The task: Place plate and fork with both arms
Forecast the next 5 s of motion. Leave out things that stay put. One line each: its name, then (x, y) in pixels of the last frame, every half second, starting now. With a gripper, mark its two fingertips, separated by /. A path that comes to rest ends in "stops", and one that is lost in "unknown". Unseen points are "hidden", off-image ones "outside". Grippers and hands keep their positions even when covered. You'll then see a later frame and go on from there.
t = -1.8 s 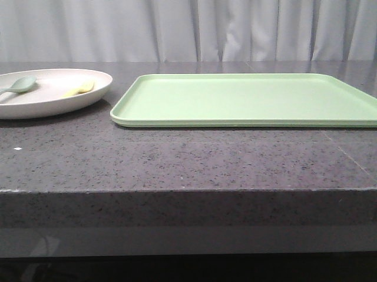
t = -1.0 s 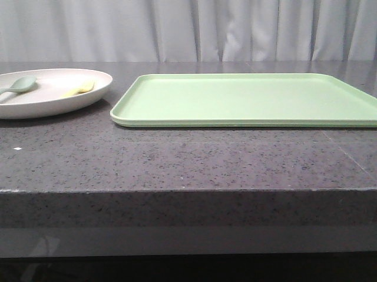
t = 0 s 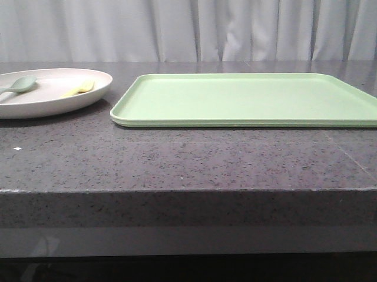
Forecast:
pale pink plate: (39, 93) (39, 93) (39, 93) (39, 93) (39, 93) (39, 93) (39, 93) (40, 93) (50, 80) (105, 40) (188, 60)
yellow fork: (77, 90) (77, 90) (77, 90) (77, 90) (77, 90) (77, 90) (77, 90) (78, 89) (90, 77) (148, 36) (222, 58)
grey-green spoon: (13, 88) (13, 88) (13, 88) (13, 88) (13, 88) (13, 88) (13, 88) (14, 87) (25, 74) (81, 37) (158, 56)
robot's left gripper: outside outside outside outside outside outside outside outside outside (43, 50)/(44, 49) (134, 67)/(135, 66)

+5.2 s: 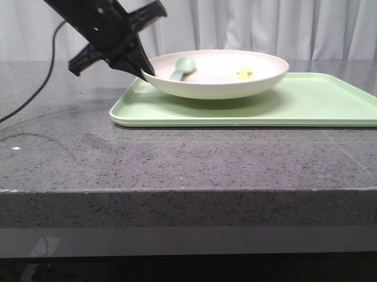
pale pink plate: (215, 74) (234, 87) stops
yellow fork: (244, 74) (261, 87) stops
grey-green spoon: (182, 70) (197, 83) stops
robot's left gripper: (154, 82)/(155, 81) (171, 96)/(173, 95) (161, 95)/(176, 87) outside outside outside stops
robot's right gripper: outside outside outside outside outside outside outside outside outside (284, 28)/(319, 30) (264, 51)/(289, 53)

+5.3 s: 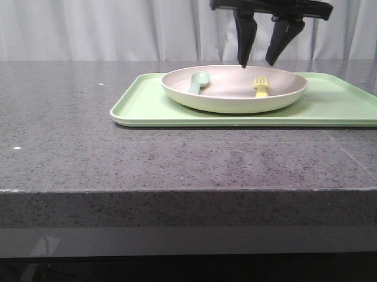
yellow fork: (261, 89) (261, 89) (259, 89) (259, 81) (296, 64) (345, 74) (347, 101) stops
robot's right gripper: (256, 60)/(280, 62) (262, 80)/(286, 83) (261, 91)/(276, 93) (263, 91)/(273, 92) (289, 36)/(299, 38) (350, 88)/(361, 89) (346, 96)/(362, 97) (348, 57)/(365, 58) outside outside outside

